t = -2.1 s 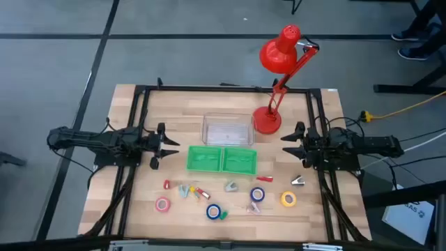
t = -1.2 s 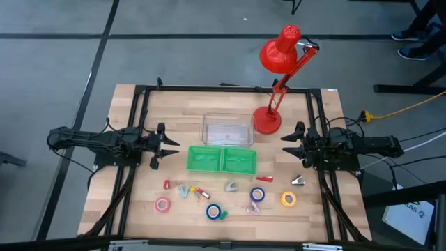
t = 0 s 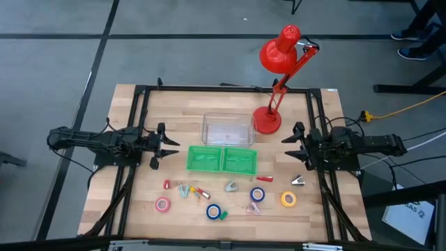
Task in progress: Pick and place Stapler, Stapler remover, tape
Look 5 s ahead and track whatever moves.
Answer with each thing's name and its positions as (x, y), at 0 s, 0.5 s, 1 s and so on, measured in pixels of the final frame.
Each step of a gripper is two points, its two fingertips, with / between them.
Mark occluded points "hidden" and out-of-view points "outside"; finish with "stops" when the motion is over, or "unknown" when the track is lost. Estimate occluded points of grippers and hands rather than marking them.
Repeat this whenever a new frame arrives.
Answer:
dark blue tape roll: (257, 195) (257, 195) (257, 195) (257, 195) (257, 195) (257, 195) (257, 195) (258, 195) (260, 196) (262, 198) (265, 201)
robot's right gripper: (285, 152)/(281, 141) (271, 136)/(272, 124) (253, 149)/(251, 136) (251, 191)/(245, 178) (267, 220)/(259, 209) (267, 214)/(261, 204) (265, 204)/(260, 194) (265, 204)/(259, 195) (264, 201)/(263, 200) (268, 207)/(267, 205) (266, 207)/(265, 205)

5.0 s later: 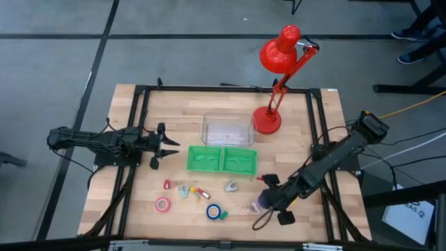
dark blue tape roll: (265, 201) (251, 183) (243, 167) (242, 164) hidden (240, 165) hidden hidden hidden (240, 165) (240, 165)
robot's right gripper: (266, 207)/(265, 205) (248, 190)/(248, 187) (240, 169)/(241, 167) (241, 169)/(241, 167) (240, 168)/(241, 166) (239, 170)/(241, 163) (227, 169)/(229, 162) (228, 185)/(229, 178) (257, 206)/(260, 199) (278, 209)/(283, 202) (281, 207)/(286, 202)

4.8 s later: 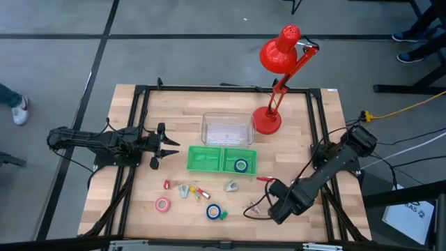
robot's right gripper: (283, 206)/(288, 201) (284, 204)/(289, 200) (284, 205)/(285, 204) (274, 204)/(276, 203) (258, 191)/(259, 190) (247, 179)/(248, 177) (239, 171)/(240, 169) (238, 168)/(239, 166) (240, 170)/(242, 165) (240, 170)/(242, 164) (233, 166)/(235, 161)

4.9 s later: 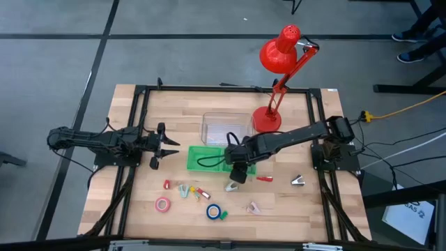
robot's right gripper: (236, 166)/(238, 160) (221, 177)/(223, 171) (224, 197)/(222, 190) (218, 219)/(215, 211) (214, 222)/(212, 215) (218, 225)/(215, 219) (216, 222)/(214, 215) (214, 216)/(211, 210) (208, 215)/(206, 209) (213, 214)/(210, 208) (214, 213)/(212, 208)

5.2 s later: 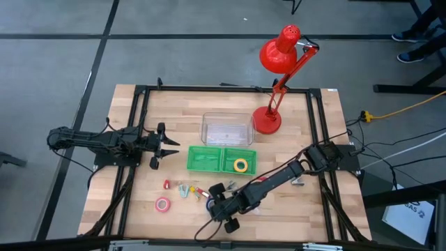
robot's right gripper: (215, 212)/(215, 211) (217, 217)/(216, 214) (212, 214)/(211, 212) (212, 190)/(212, 188) (222, 179)/(222, 177) (236, 171)/(237, 169) (239, 172)/(240, 170) (238, 169)/(238, 166) (239, 171)/(240, 165) (234, 169)/(235, 162) (227, 166)/(227, 158)

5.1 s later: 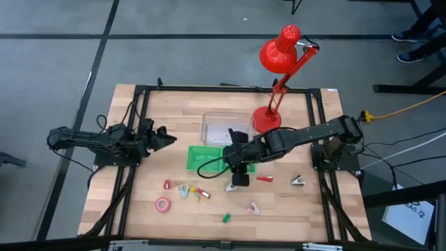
pink tape roll: (162, 204) (162, 204) (162, 204) hidden hidden (175, 198) (178, 197) (178, 197) hidden hidden hidden
robot's left gripper: (177, 139)/(174, 141) (179, 148)/(177, 151) (171, 183)/(170, 186) (159, 214)/(158, 217) (159, 214)/(157, 219) (164, 211)/(162, 217) (178, 198)/(176, 203) (180, 199)/(178, 204) (181, 206)/(179, 210) (178, 203)/(177, 206) (178, 199)/(177, 202)

